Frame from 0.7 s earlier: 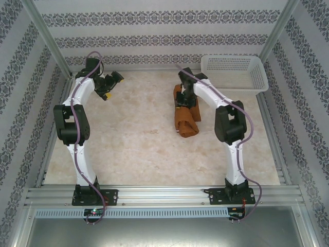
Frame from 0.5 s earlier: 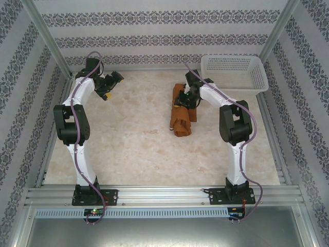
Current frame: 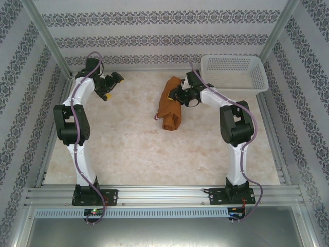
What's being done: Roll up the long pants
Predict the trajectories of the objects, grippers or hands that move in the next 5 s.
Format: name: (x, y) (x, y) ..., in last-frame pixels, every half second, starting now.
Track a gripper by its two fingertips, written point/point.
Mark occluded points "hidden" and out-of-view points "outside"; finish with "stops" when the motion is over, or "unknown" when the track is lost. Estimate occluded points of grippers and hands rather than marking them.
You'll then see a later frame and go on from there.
rust-brown long pants: (171, 104) (175, 86) (207, 65) (226, 67) (234, 70) (236, 69) (234, 69) (233, 74) stops
robot's left gripper: (111, 95)/(122, 82) (111, 96)/(122, 83) (111, 93)/(121, 81) (110, 91)/(121, 79) (109, 85)/(120, 72) (108, 86)/(120, 74) (108, 87)/(119, 75) (108, 87)/(119, 75) (93, 89)/(109, 82) (88, 119)/(105, 115) (92, 119)/(109, 117)
robot's right gripper: (169, 98)/(171, 100) (174, 82)/(176, 85) (209, 55)/(210, 59) (227, 65)/(228, 69) (246, 60)/(246, 63) (238, 65)/(238, 68) (239, 56)/(238, 70) (235, 48)/(238, 64) (210, 66)/(229, 70) (218, 112)/(237, 113) (217, 113)/(235, 115)

